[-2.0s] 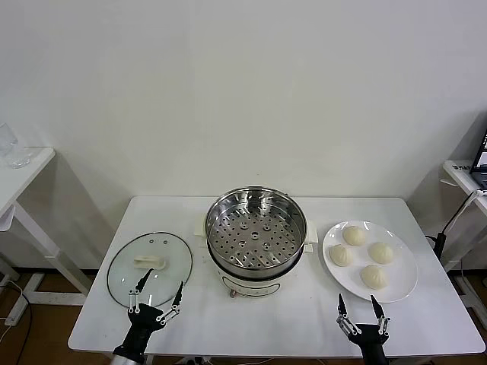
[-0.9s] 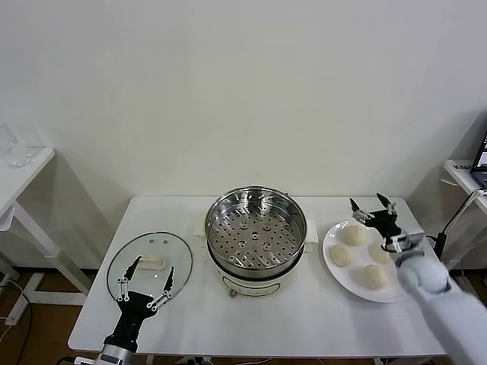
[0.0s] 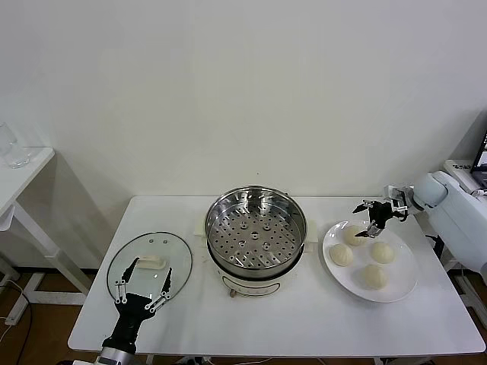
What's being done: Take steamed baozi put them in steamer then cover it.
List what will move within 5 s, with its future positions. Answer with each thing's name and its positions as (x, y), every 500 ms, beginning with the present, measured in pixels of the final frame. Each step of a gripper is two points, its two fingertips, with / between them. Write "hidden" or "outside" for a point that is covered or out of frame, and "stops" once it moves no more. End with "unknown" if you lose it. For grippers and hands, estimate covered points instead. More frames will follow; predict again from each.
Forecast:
white baozi: (355, 236) (355, 236) (355, 236) (343, 217) (329, 194) (295, 198) (262, 208) (253, 216) stops
robot's left gripper: (136, 260)/(170, 270) (136, 262)/(170, 272) (134, 261)/(169, 270) (133, 257)/(168, 267) (135, 256)/(170, 266) (133, 255)/(169, 265) (131, 255)/(168, 264) (130, 254)/(166, 263) (132, 253)/(168, 262) stops
robot's right gripper: (359, 217)/(363, 241) (360, 224)/(366, 247) (358, 227)/(363, 247) (355, 218)/(362, 237) (322, 180)/(338, 197) (275, 185)/(297, 195) (253, 207)/(275, 213) (245, 212)/(270, 218) (265, 195)/(291, 208) (336, 205)/(352, 229) (348, 233)/(358, 257)

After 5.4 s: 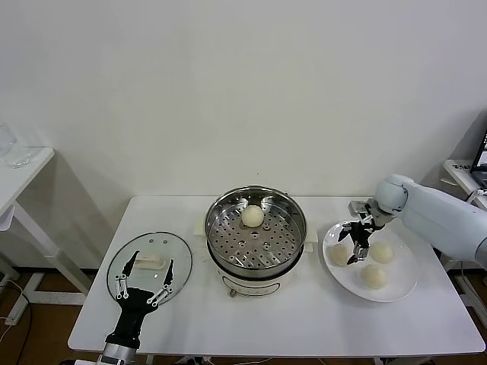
white baozi: (341, 255) (339, 237) (337, 219) (294, 202) (252, 216) (235, 231) (228, 238) stops
robot's right gripper: (343, 242)/(351, 266) (341, 246)/(347, 265) (337, 214)/(346, 232) (287, 190)/(299, 208) (246, 212)/(257, 230) (232, 225)/(242, 243) (226, 227)/(238, 250) (255, 210)/(271, 234) (349, 213)/(366, 237) (375, 249)/(392, 274) (373, 262)/(388, 288)

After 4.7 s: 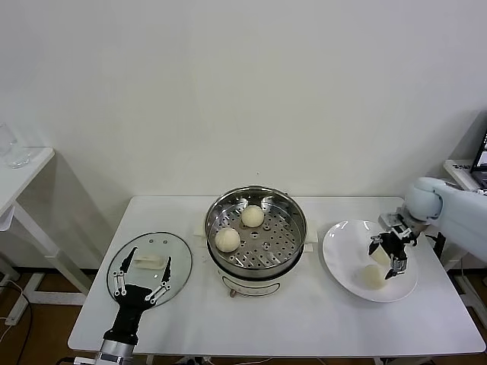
white baozi: (374, 276) (374, 276) (363, 256) (353, 236) (298, 215) (272, 239) (265, 253) (262, 256) stops
robot's right gripper: (375, 256)/(390, 281) (373, 264)/(387, 289) (372, 266)/(384, 286) (347, 226)/(363, 244) (290, 211)/(313, 221) (264, 237)/(289, 239) (257, 254)/(281, 252) (251, 258)/(280, 253) (261, 225)/(291, 230) (344, 194)/(364, 217) (384, 221)/(395, 245)

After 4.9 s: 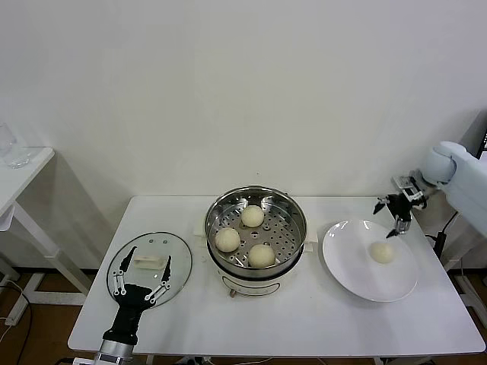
white baozi: (381, 252) (381, 252) (381, 252) (373, 238) (341, 207) (321, 214) (300, 221) (283, 227) stops
robot's left gripper: (134, 249)/(170, 259) (132, 250)/(168, 260) (132, 251)/(168, 260) (134, 250)/(170, 260) (136, 248)/(172, 259) (135, 247)/(171, 257) (132, 246)/(169, 256) (131, 246)/(168, 256) (130, 245)/(167, 255) (125, 235)/(163, 245) (120, 228)/(157, 240)
robot's right gripper: (380, 215)/(392, 240) (385, 236)/(394, 259) (383, 243)/(390, 264) (380, 232)/(387, 251) (332, 193)/(342, 212) (289, 203)/(302, 221) (283, 214)/(295, 231) (282, 218)/(295, 237) (276, 215)/(292, 237) (253, 177)/(257, 207) (311, 121)/(286, 142)

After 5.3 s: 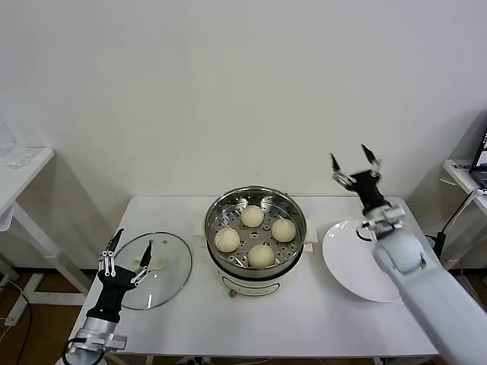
glass lid with white handle: (150, 270) (150, 270) (150, 270) (150, 270) (150, 267) (150, 267) (150, 267) (135, 247) (145, 232) (192, 225) (240, 217)
robot's left gripper: (121, 230)/(152, 244) (130, 252)/(146, 269) (136, 259)/(147, 274) (140, 251)/(149, 266) (144, 244)/(152, 259) (148, 239)/(154, 254) (149, 241)/(152, 250) (142, 241)/(143, 243) (121, 194)/(123, 196) (186, 180)/(188, 183) (233, 188)/(234, 191)
robot's right gripper: (366, 146)/(335, 156) (396, 205)/(364, 206) (392, 227)/(360, 226) (387, 237)/(356, 236) (386, 240)/(355, 239) (384, 240)/(353, 240) (383, 238)/(352, 237) (377, 236)/(347, 236) stops

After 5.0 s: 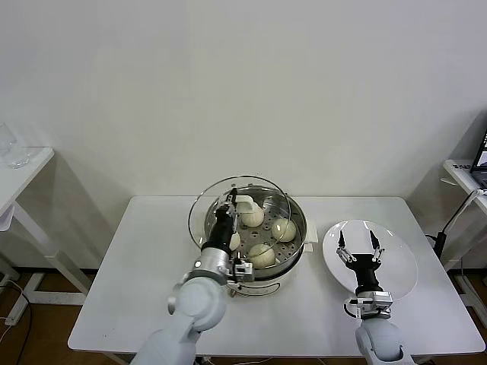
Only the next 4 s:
glass lid with white handle: (240, 217) (248, 221) (255, 224) stops
robot's left gripper: (233, 188)/(234, 191) (249, 191)/(250, 194) (254, 195)/(254, 198) (257, 199)/(257, 202) (257, 200)/(257, 203) (257, 201)/(257, 206) (256, 200)/(256, 213) (239, 200)/(244, 224) (177, 204)/(202, 225)

